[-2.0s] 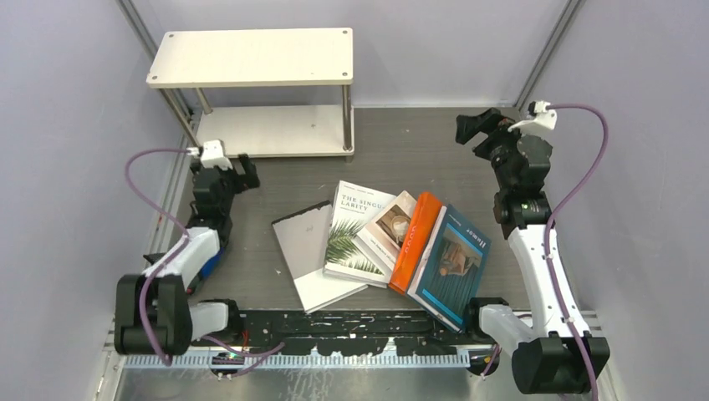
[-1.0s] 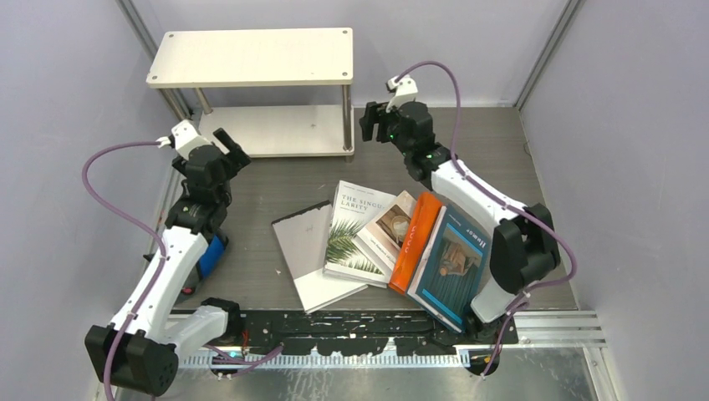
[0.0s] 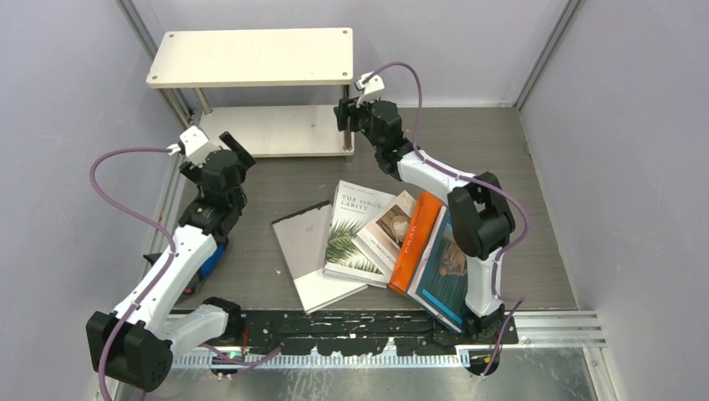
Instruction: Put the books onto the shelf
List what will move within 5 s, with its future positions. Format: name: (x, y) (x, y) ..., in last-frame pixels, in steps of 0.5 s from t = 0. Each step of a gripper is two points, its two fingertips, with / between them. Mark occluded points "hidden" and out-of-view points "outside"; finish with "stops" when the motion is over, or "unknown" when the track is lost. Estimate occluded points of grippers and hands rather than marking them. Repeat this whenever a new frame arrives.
white two-tier shelf: (259, 94) (261, 94) (276, 95) (328, 96) (349, 98) (362, 99) stops
robot's left gripper: (212, 165)/(237, 147) (218, 163)/(243, 145) (222, 162)/(248, 145) (228, 164)/(252, 147) (253, 168)/(280, 158) (290, 169)/(319, 170) (333, 187)/(360, 198) (391, 211)/(413, 230) (419, 237)/(437, 256) (421, 248)/(439, 262) (424, 254)/(440, 264)
robot's right gripper: (335, 108)/(355, 101) (339, 103)/(347, 100) (353, 101)/(362, 100) (412, 98)/(421, 98) (440, 101)/(448, 102) (451, 106)/(461, 107) (458, 98)/(471, 101) (494, 112)/(508, 119) (513, 135)/(527, 144) (515, 140)/(529, 149) (515, 143)/(529, 152)

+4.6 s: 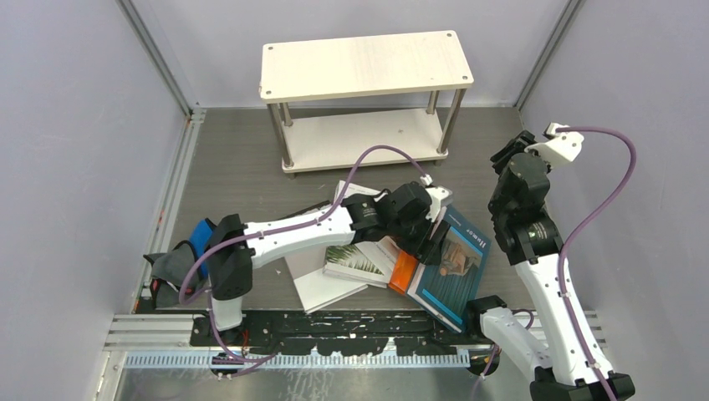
teal Humor book: (451, 267) (451, 267) (451, 268) (452, 267) (444, 250) (433, 226) (428, 195) (423, 165) (419, 135) (415, 97) (412, 62)
orange Good Morning book: (419, 245) (419, 245) (419, 245) (419, 246) (424, 252) (432, 253) (436, 253) stops
robot's left gripper: (422, 249)/(440, 263) (425, 255)/(440, 265) (429, 261)/(437, 266) (433, 263)/(434, 263) (428, 242)/(429, 242) (422, 220)/(423, 220) (425, 190)/(426, 190) (417, 155)/(418, 155) (407, 124)/(408, 124) (370, 68)/(370, 68) (384, 55)/(385, 54)
robot's right gripper: (515, 141)/(529, 150) (515, 143)/(529, 152) (517, 146)/(531, 156) (518, 148)/(532, 158) (520, 148)/(534, 157) (522, 148)/(537, 157) (526, 145)/(540, 155) (526, 144)/(541, 154) (528, 145)/(542, 155) (523, 140)/(533, 146) (498, 133)/(503, 135)

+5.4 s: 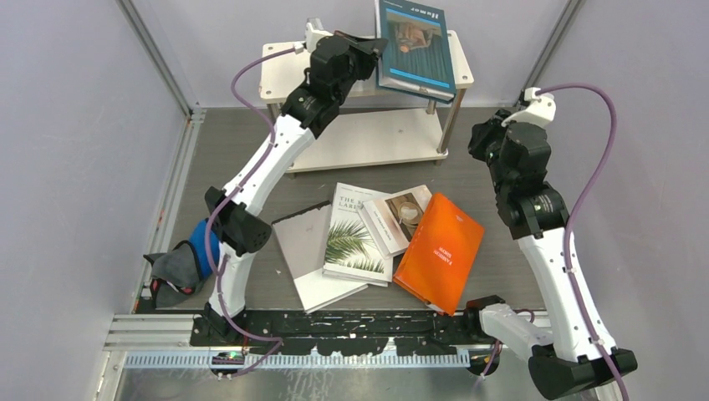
robot's left gripper: (385, 42)/(385, 41) (388, 47)/(389, 47) (391, 48)/(392, 44) (392, 57)/(394, 50) (384, 57)/(389, 42) (362, 50)/(369, 35) (365, 39)/(369, 30) (373, 50)/(376, 43) (377, 48)/(380, 41) (383, 50)/(386, 43) (394, 53)/(396, 47)
robot's right gripper: (476, 127)/(480, 128) (451, 106)/(454, 107) (447, 94)/(451, 95) (448, 90)/(451, 91) (449, 90)/(452, 91) (461, 88)/(465, 89) (506, 67)/(509, 69) (485, 71)/(488, 73) (469, 78)/(472, 80) (481, 76)/(485, 79) (488, 77)/(492, 80)

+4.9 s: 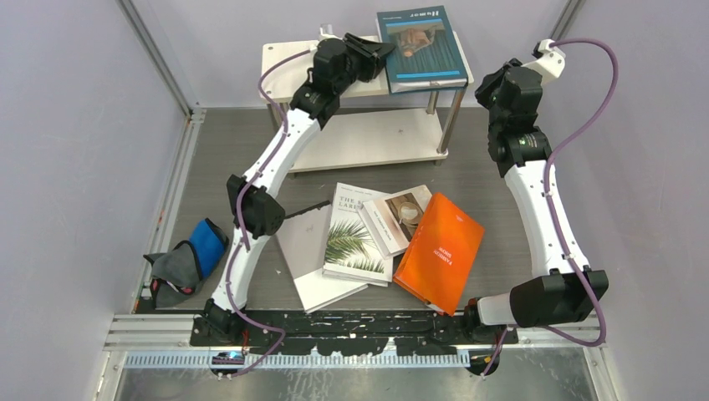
robot's left gripper: (393, 53)/(395, 46) (396, 52)/(398, 45) (387, 50)/(392, 34) (377, 56)/(384, 39) (361, 88)/(375, 74) (394, 247)/(415, 247) (404, 287)/(424, 283) (405, 289)/(423, 281) (409, 283)/(423, 276) (418, 277)/(419, 277) (416, 272)/(417, 272)
robot's right gripper: (488, 77)/(492, 80) (489, 78)/(493, 81) (500, 77)/(505, 81) (503, 83)/(509, 87) (512, 110)/(520, 115) (521, 142)/(531, 149) (516, 154)/(526, 161) (509, 151)/(519, 158) (507, 149)/(517, 156) stops

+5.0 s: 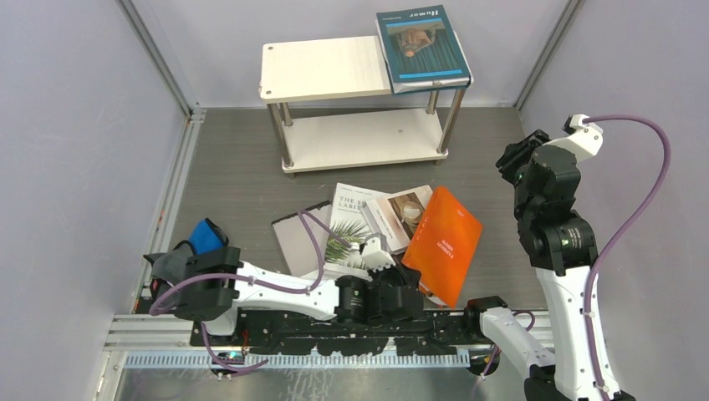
small book with coffee cup cover: (401, 219) (401, 219) (401, 219) (406, 219) (409, 218) (410, 218) (411, 218) (413, 216) (417, 212) stops
robot's left gripper: (416, 271)/(417, 271) (428, 234)/(429, 234) (440, 215)/(441, 215) (444, 215)/(445, 216) (449, 221)/(450, 221) (458, 223)/(459, 224) (462, 224)/(463, 225) (463, 227)/(469, 231) (440, 217)/(458, 226) (400, 217)/(421, 219) (368, 220)/(388, 211)
robot's right gripper: (512, 146)/(522, 153) (503, 139)/(517, 146) (486, 153)/(504, 165) (473, 186)/(488, 200) (468, 201)/(482, 214) (460, 211)/(474, 223) (462, 218)/(471, 225) (469, 222)/(470, 222) (472, 228)/(472, 228) (480, 226)/(480, 226) (483, 209)/(483, 209)

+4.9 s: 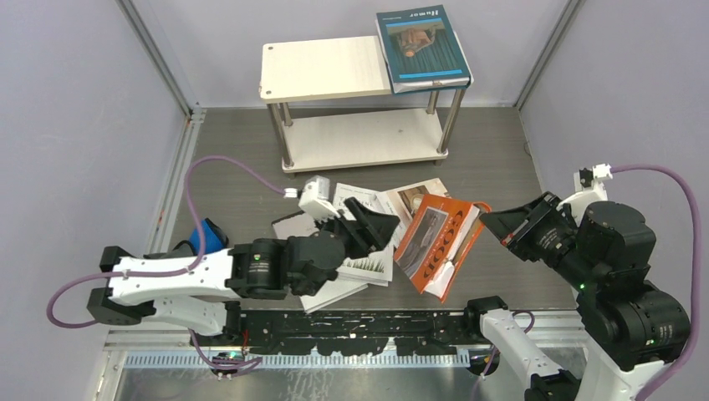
orange Good Morning book: (440, 245) (430, 202) (419, 159) (413, 133) (411, 133) (406, 129) (403, 136) (394, 137) (381, 131) (372, 129) (370, 132)
robot's left gripper: (375, 222)/(396, 215) (359, 213)/(370, 193) (363, 210)/(367, 179) (376, 196)/(373, 166) (364, 196)/(354, 167) (361, 197)/(352, 167) (369, 179)/(362, 150) (375, 154)/(363, 129) (364, 136)/(358, 128) (358, 135)/(354, 128) (357, 139)/(355, 132)
robot's right gripper: (483, 214)/(483, 214) (481, 163)/(481, 163) (471, 119)/(471, 119) (477, 112)/(477, 112) (473, 109)/(473, 109) (467, 103)/(467, 103) (463, 107)/(463, 107) (456, 113)/(456, 113) (453, 116)/(453, 116) (453, 118)/(453, 127) (460, 137)/(461, 145)

